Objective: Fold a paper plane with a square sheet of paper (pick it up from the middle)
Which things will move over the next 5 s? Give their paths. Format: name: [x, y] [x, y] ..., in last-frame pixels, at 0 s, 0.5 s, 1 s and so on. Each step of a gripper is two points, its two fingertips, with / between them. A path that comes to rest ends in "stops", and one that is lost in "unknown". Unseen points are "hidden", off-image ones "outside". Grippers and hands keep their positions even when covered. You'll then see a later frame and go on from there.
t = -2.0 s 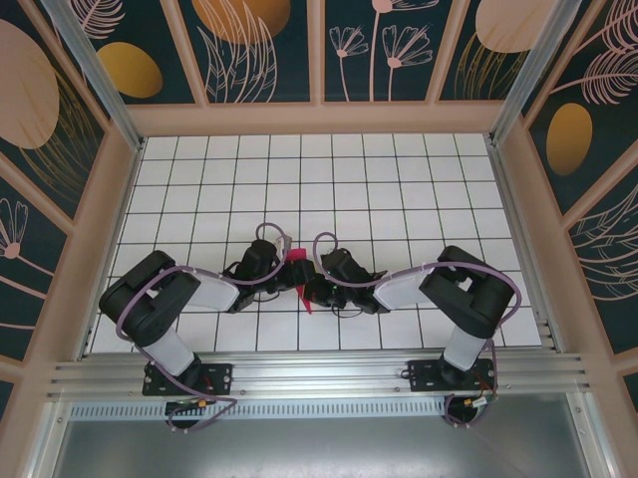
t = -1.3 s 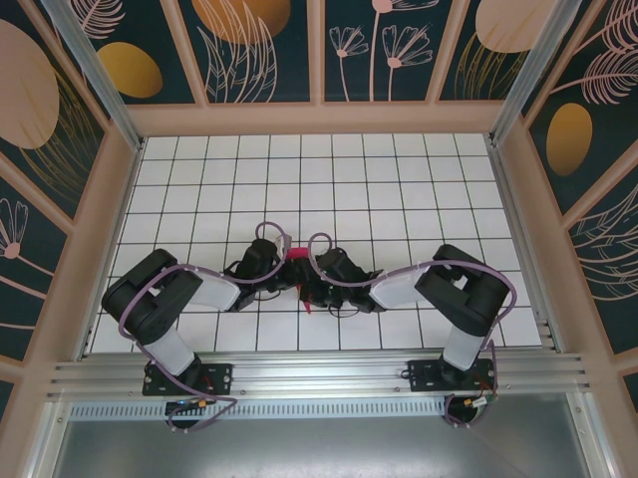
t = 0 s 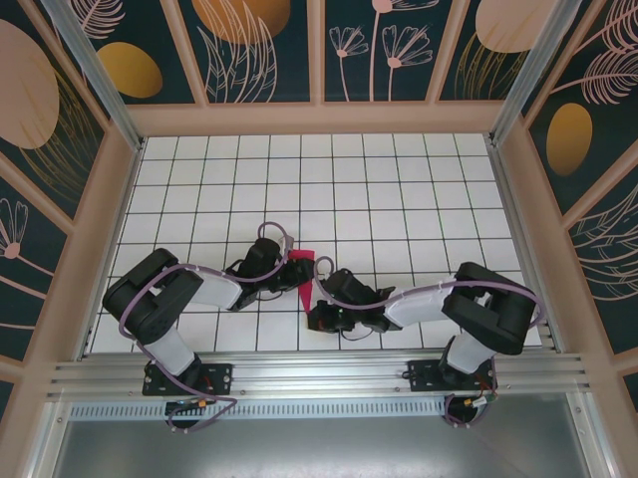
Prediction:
robot's left gripper: [309, 274]/[318, 270] [309, 274]/[318, 269] [309, 274]/[319, 269] [308, 273]/[318, 268] [308, 272]/[319, 266] [300, 246]/[314, 242] [301, 263]/[311, 259] [299, 268]/[307, 266] [300, 264]/[309, 262] [298, 256]/[306, 253] [299, 254]/[307, 252]
robot's right gripper: [309, 324]/[309, 324] [300, 294]/[301, 294] [309, 296]/[310, 296] [301, 295]/[301, 295] [306, 298]/[306, 298] stops

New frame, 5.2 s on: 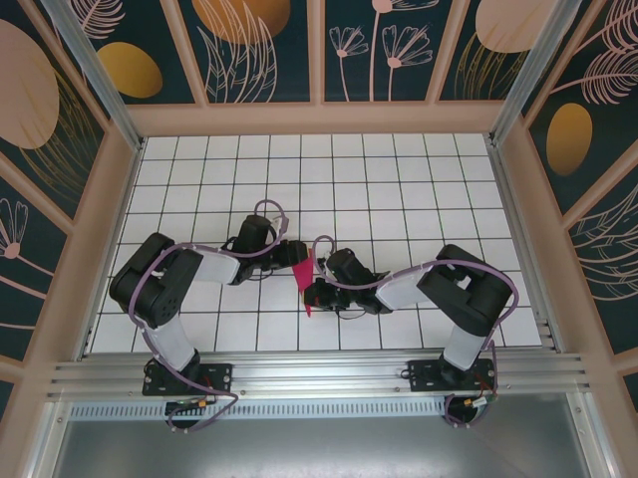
red paper plane: [302, 272] [301, 272] [297, 272] [297, 272] [296, 272] [299, 271] [299, 271] [296, 274] [292, 277] stops
robot's left gripper: [298, 254]/[307, 251] [281, 230]/[293, 228] [284, 247]/[291, 245] [282, 253]/[290, 250] [273, 240]/[285, 235] [265, 245]/[282, 236] [275, 260]/[295, 251] [280, 262]/[293, 256] [278, 267]/[279, 266] stops
robot's right gripper: [305, 301]/[305, 301] [304, 301]/[305, 301] [301, 301]/[301, 301] [301, 301]/[301, 301] [300, 300]/[301, 300] [315, 270]/[324, 271] [321, 274]/[331, 276] [316, 275]/[326, 277] [301, 278]/[311, 279] [295, 281]/[306, 280] [293, 276]/[305, 276]

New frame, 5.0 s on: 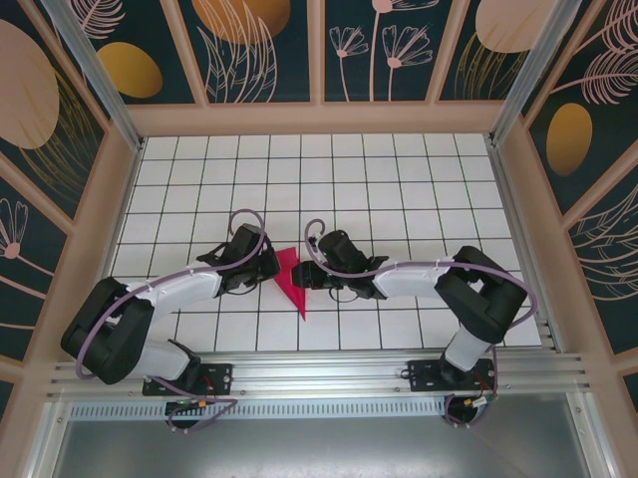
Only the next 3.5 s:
red paper plane: [290, 278] [290, 278] [301, 270] [321, 256] [322, 252] stops
robot's left gripper: [275, 266]/[276, 266] [275, 266]/[276, 266] [272, 267]/[279, 264] [248, 245]/[266, 236] [241, 252]/[260, 242] [238, 252]/[258, 241] [164, 242]/[197, 223] [164, 233]/[199, 223]
robot's right gripper: [293, 276]/[305, 276] [289, 286]/[300, 285] [295, 282]/[296, 282] [328, 254]/[328, 254] [321, 254]/[326, 254] [323, 238]/[335, 239] [420, 218]/[455, 231] [420, 216]/[455, 219]

